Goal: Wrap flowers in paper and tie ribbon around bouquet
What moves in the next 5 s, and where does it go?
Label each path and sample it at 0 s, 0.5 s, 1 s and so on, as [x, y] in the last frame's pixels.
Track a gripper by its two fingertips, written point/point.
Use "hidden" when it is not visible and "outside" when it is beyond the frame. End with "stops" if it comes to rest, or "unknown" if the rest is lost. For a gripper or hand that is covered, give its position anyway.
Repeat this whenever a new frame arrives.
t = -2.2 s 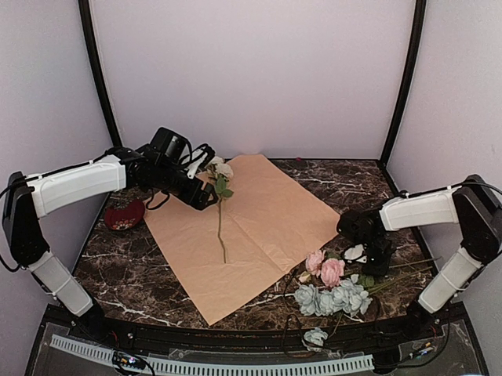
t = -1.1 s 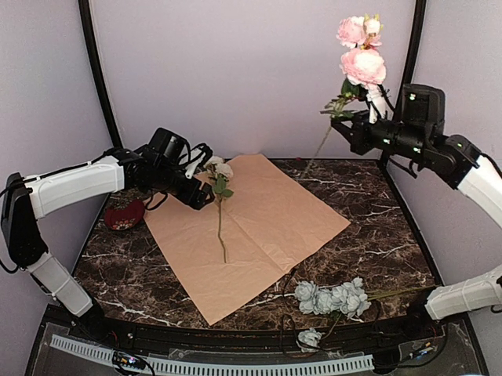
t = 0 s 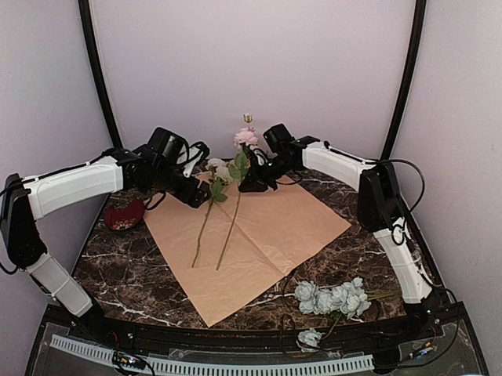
pink flower stem: [240, 170] [232, 188] [232, 188] [234, 187] stops
blue flower stem: [337, 302] [337, 302] [337, 302] [337, 302] [337, 302] [337, 302] [337, 302] [338, 303] [339, 305] [338, 305] [333, 290]
robot's left gripper: [188, 183]/[210, 196] [191, 197]/[203, 202] [187, 224]/[194, 227] [196, 225]/[202, 228] [199, 226]/[206, 230] [208, 229]/[215, 234] [208, 210]/[217, 216] [205, 202]/[216, 209] stops
robot's right gripper: [240, 190]/[242, 191] [244, 188]/[254, 191] [284, 184]/[296, 182] [310, 191]/[323, 186] [323, 206]/[336, 196] [342, 266]/[347, 247] [395, 293]/[395, 272] [383, 295]/[383, 277] [384, 296]/[382, 277] [376, 304]/[373, 294] [375, 294]/[375, 293]

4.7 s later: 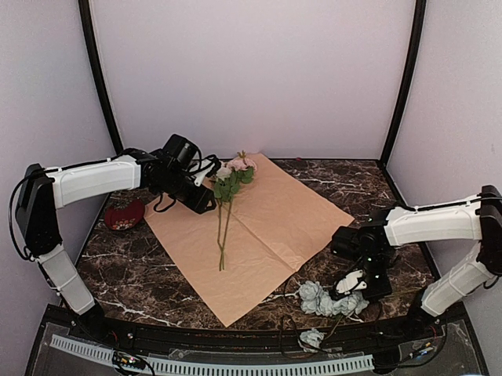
blue flower stem: [338, 305] [329, 276] [312, 246] [283, 215] [254, 184] [247, 180] [259, 191] stops
robot's left gripper: [204, 200]/[215, 207] [203, 200]/[214, 208] [201, 200]/[213, 207] [186, 186]/[199, 192] [176, 183]/[191, 189] [177, 186]/[191, 191] [179, 195]/[194, 201] [179, 217]/[193, 224] [174, 218]/[189, 225] [182, 208]/[196, 218] [225, 279]/[220, 312]
robot's right gripper: [374, 301]/[373, 297] [368, 273]/[368, 272] [369, 213]/[369, 213] [287, 128]/[287, 127] [237, 169]/[238, 169] [249, 184]/[253, 186] [286, 177]/[301, 178] [316, 209]/[329, 205] [333, 217]/[346, 213] [338, 219]/[352, 215] [266, 234]/[277, 226]

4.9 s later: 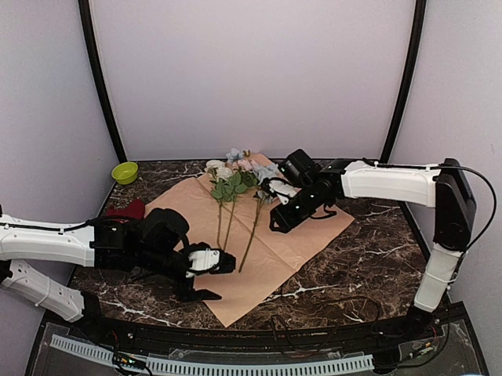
peach wrapping paper: [244, 231] [244, 231] [244, 231] [245, 227] [245, 223] stops
robot's left gripper: [222, 267]/[220, 299] [231, 297]/[222, 325] [232, 300]/[225, 323] [231, 296]/[230, 300] [231, 260]/[231, 261] [229, 249]/[229, 249] [230, 248]/[230, 248] [217, 224]/[225, 239] [208, 238]/[213, 241] [227, 239]/[232, 244] [230, 229]/[234, 232]
robot's right gripper: [272, 228]/[284, 221] [258, 249]/[268, 242] [257, 254]/[266, 248] [255, 258]/[264, 252] [252, 254]/[259, 250] [258, 261]/[262, 256] [256, 262]/[260, 258] [261, 258]/[261, 258] [262, 262]/[262, 262] stops

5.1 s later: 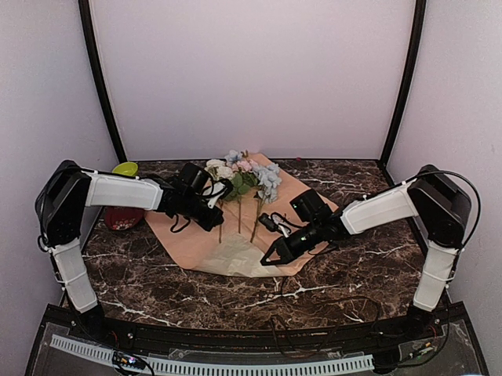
robot's left gripper: [222, 221]/[223, 222] [220, 232]/[221, 233] [231, 228]/[235, 231] [199, 209]/[207, 213] [217, 237]/[223, 243] [210, 249]/[216, 254] [209, 250]/[215, 254] stops
robot's right gripper: [262, 263]/[263, 263] [262, 263]/[263, 263] [261, 259]/[261, 259] [266, 246]/[266, 246] [263, 241]/[263, 241] [267, 233]/[272, 232] [247, 263]/[249, 262] [276, 269]/[278, 269] [275, 261]/[278, 261] [261, 243]/[272, 241] [269, 246]/[272, 245]

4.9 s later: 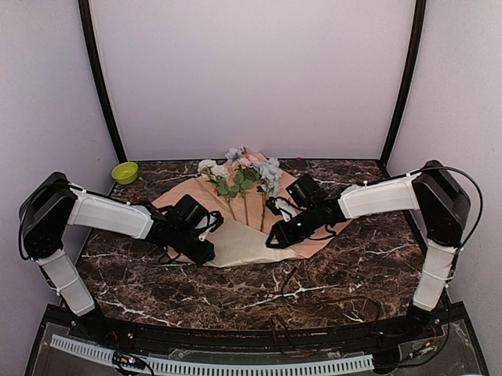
robot's left gripper: [206, 253]/[213, 257] [206, 248]/[216, 255] [222, 247]/[231, 257] [217, 257]/[226, 265] [212, 259]/[222, 266] [212, 260]/[222, 266] [209, 261]/[219, 267] [203, 263]/[212, 267] [200, 264]/[209, 268] [200, 265]/[210, 268] [179, 262]/[192, 264]
robot's right gripper: [267, 245]/[274, 243] [277, 258]/[278, 258] [278, 260]/[279, 260] [279, 258]/[279, 258] [283, 257]/[289, 257] [243, 249]/[245, 248] [261, 266]/[263, 266] [281, 268]/[282, 268] [289, 267]/[290, 267] [222, 243]/[222, 243] [228, 255]/[229, 255]

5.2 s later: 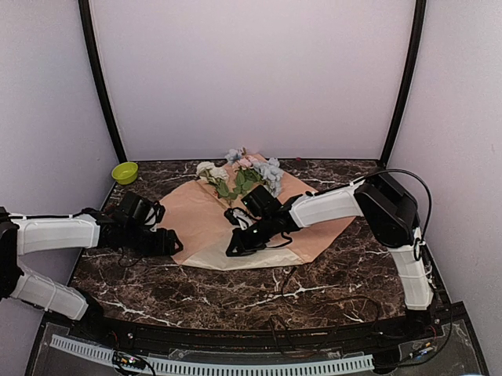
peach wrapping paper: [246, 219] [246, 219] [246, 219] [246, 219] [246, 220] [246, 220] [247, 220] [254, 217] [259, 217] [264, 216] [268, 216]
robot's left gripper: [163, 250]/[182, 247] [165, 251]/[180, 239] [167, 256]/[179, 243] [172, 276]/[186, 260] [189, 268]/[200, 254] [187, 264]/[192, 258] [189, 257]/[189, 257] [208, 243]/[209, 243] [214, 238]/[215, 238] [233, 238]/[234, 238] [242, 243]/[242, 243]
robot's right gripper: [228, 255]/[228, 255] [227, 255]/[228, 255] [227, 255]/[228, 255] [227, 255]/[227, 255] [225, 258]/[225, 258] [225, 258]/[225, 258] [225, 259]/[225, 259] [225, 258]/[225, 258] [235, 254]/[236, 254] [241, 252]/[241, 252] [255, 240]/[256, 240]

